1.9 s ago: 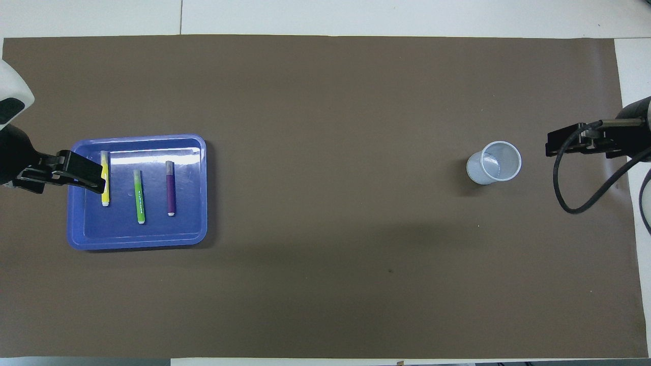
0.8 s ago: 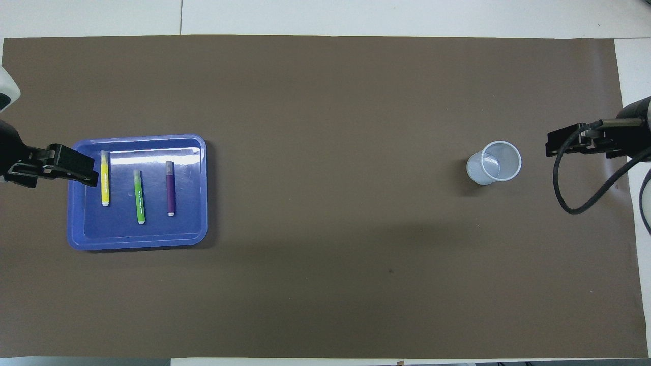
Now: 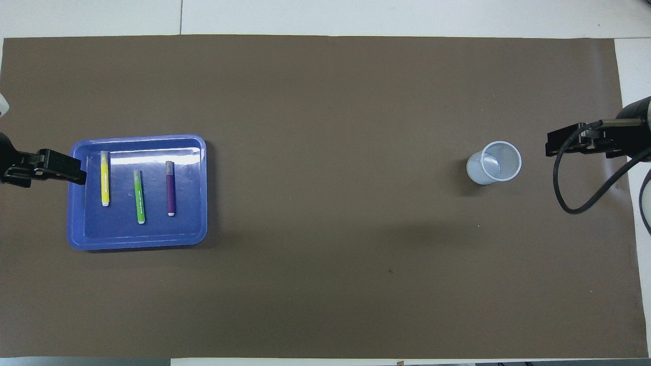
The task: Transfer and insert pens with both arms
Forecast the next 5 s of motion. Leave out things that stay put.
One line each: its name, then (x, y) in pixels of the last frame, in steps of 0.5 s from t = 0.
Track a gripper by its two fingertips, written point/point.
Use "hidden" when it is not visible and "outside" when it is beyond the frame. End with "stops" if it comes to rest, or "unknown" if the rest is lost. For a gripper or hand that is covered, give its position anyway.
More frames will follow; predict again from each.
yellow pen: (105, 179) (105, 179) (105, 179) (105, 179) (105, 179) (105, 179) (107, 179) (107, 178) (91, 171) (113, 168) (165, 167)
robot's left gripper: (81, 182)/(35, 183) (103, 186)/(66, 188) (118, 187)/(84, 189) (122, 183)/(88, 185) (118, 180)/(91, 181) (116, 179)/(98, 179) (109, 178)/(103, 178) (105, 176)/(99, 176) (90, 170)/(83, 170) (116, 167)/(109, 170) (178, 161)/(173, 168)
robot's right gripper: (606, 150)/(549, 149) (606, 150)/(549, 149) (606, 150)/(549, 149) (606, 150)/(549, 149) (606, 150)/(549, 149) (606, 150)/(549, 149) (606, 150)/(549, 149) (606, 150)/(549, 149) (605, 150)/(549, 149) (589, 151)/(536, 149) (528, 150)/(480, 141)

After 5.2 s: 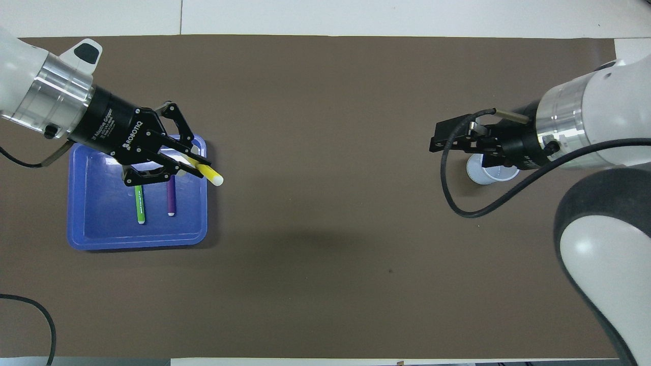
yellow pen: (198, 167) (257, 166) (298, 175) (317, 180) (319, 184) (319, 189) (323, 187) (357, 181) (455, 170) (494, 165) (511, 165)
robot's left gripper: (208, 163)/(203, 171) (270, 163)/(268, 173) (314, 174)/(314, 184) (315, 175)/(316, 185) (320, 181)/(321, 191) (319, 181)/(320, 190) (320, 178)/(321, 191) (308, 154)/(313, 207) (294, 149)/(299, 202) (238, 152)/(232, 199) (172, 153)/(149, 189)
robot's right gripper: (476, 161)/(429, 145) (405, 175)/(363, 143) (360, 186)/(312, 161) (360, 178)/(315, 155) (353, 181)/(310, 161) (333, 182)/(322, 178) (336, 181)/(327, 177) (394, 173)/(385, 171) (496, 155)/(488, 156) (531, 153)/(523, 155) (520, 154)/(513, 157)

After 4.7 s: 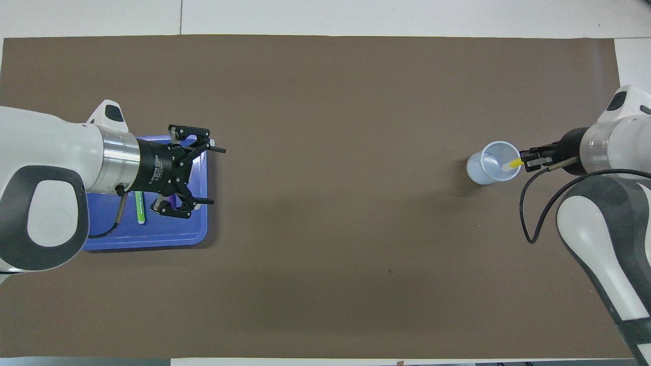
yellow pen: (517, 163) (507, 166) (503, 176) (499, 179) (503, 178) stops
green pen: (139, 197) (139, 197) (139, 197) (139, 197) (139, 197) (139, 197) (141, 197) (136, 194) (155, 185) (190, 180) (249, 175)
robot's left gripper: (209, 150)/(198, 195) (159, 160)/(128, 186) (153, 168)/(117, 171) (156, 176)/(122, 174) (154, 183)/(122, 183) (153, 185)/(130, 186) (144, 186)/(138, 186) (139, 183)/(132, 184) (143, 171)/(137, 175) (193, 168)/(190, 175) (250, 174)/(247, 183)
robot's right gripper: (528, 152)/(521, 155) (516, 160)/(509, 163) (512, 168)/(506, 171) (522, 166)/(496, 175) (536, 150)/(497, 162) (562, 142)/(513, 148) (582, 141)/(528, 143) (601, 152)/(544, 152) (603, 153)/(546, 152) (558, 145)/(509, 140) (460, 145)/(418, 124)

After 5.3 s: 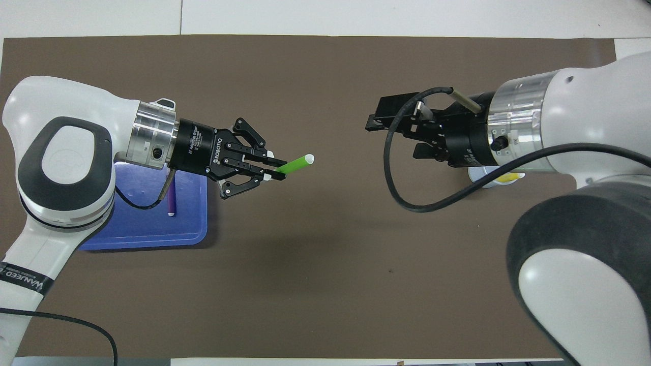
green pen: (290, 167) (318, 171) (331, 173) (331, 173) (355, 166) (408, 159) (483, 156) (513, 160) (504, 170) (497, 178) (495, 181)
robot's left gripper: (281, 165)/(280, 174) (315, 169)/(315, 178) (320, 171)/(321, 180) (320, 170)/(320, 179) (321, 170)/(322, 180) (293, 136)/(300, 184) (236, 132)/(240, 180) (194, 149)/(182, 192) (171, 167)/(140, 191) (175, 174)/(139, 175) (187, 181)/(153, 176)
robot's right gripper: (414, 150)/(371, 125) (363, 169)/(317, 149) (367, 170)/(322, 151) (350, 165)/(335, 159) (348, 163)/(339, 160) (427, 140)/(419, 140) (508, 144)/(500, 146) (526, 147)/(519, 150) (512, 161)/(505, 164) (510, 165)/(503, 168) (505, 170)/(499, 173)

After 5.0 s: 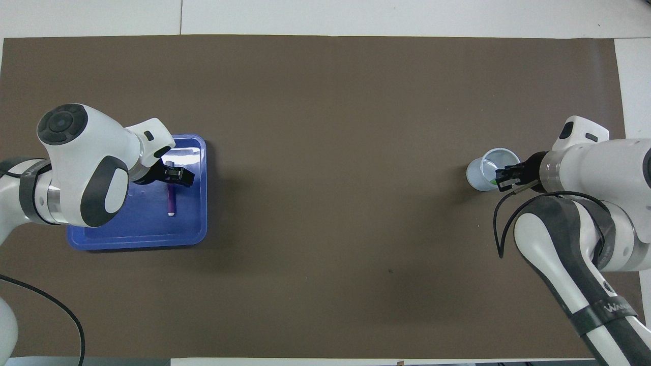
purple pen: (171, 189) (171, 189) (171, 189) (169, 188) (164, 181) (165, 168) (194, 154) (253, 162) (338, 182) (348, 184) (352, 183)
robot's left gripper: (187, 181)/(153, 177) (188, 184)/(157, 180) (183, 184)/(164, 182) (172, 182)/(166, 181) (153, 173)/(147, 173) (166, 156)/(161, 160) (209, 144)/(206, 152) (285, 165)/(283, 173) (331, 181)/(330, 190) (339, 182)/(340, 191) (343, 180)/(344, 189)
robot's right gripper: (505, 170)/(499, 173) (515, 166)/(491, 177) (529, 150)/(495, 164) (561, 140)/(518, 147) (556, 142)/(509, 144) (564, 141)/(513, 143) (581, 145)/(529, 146) (533, 158)/(486, 148) (440, 172)/(395, 150) (401, 177)/(359, 158) (379, 179)/(356, 169)

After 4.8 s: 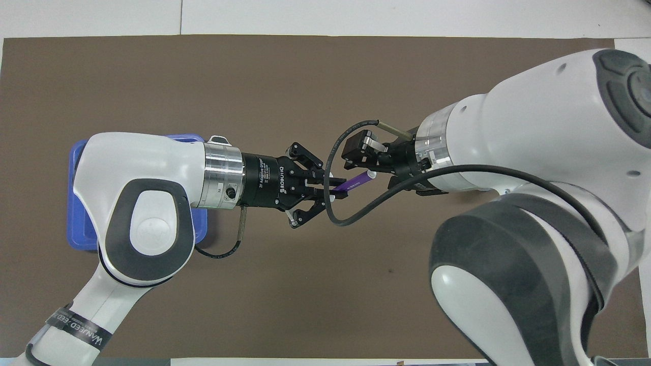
purple pen: (352, 184) (352, 183) (362, 181) (404, 170) (450, 163) (512, 156) (503, 162) (497, 159) (494, 159) (493, 158) (494, 173)
robot's left gripper: (343, 182)/(344, 191) (344, 181)/(346, 190) (341, 167)/(345, 190) (316, 144)/(326, 194) (271, 126)/(275, 177) (206, 124)/(182, 168) (114, 154)/(58, 168) (72, 174)/(7, 173) (96, 160)/(37, 162) (93, 164)/(34, 161) (91, 164)/(32, 161)
robot's right gripper: (390, 182)/(350, 163) (367, 175)/(357, 170) (371, 175)/(361, 171) (420, 158)/(410, 156) (490, 143)/(480, 144) (530, 140)/(522, 143) (514, 146)/(507, 149) (510, 144)/(498, 150) (534, 127)/(497, 144) (575, 121)/(529, 130) (619, 130)/(562, 127)

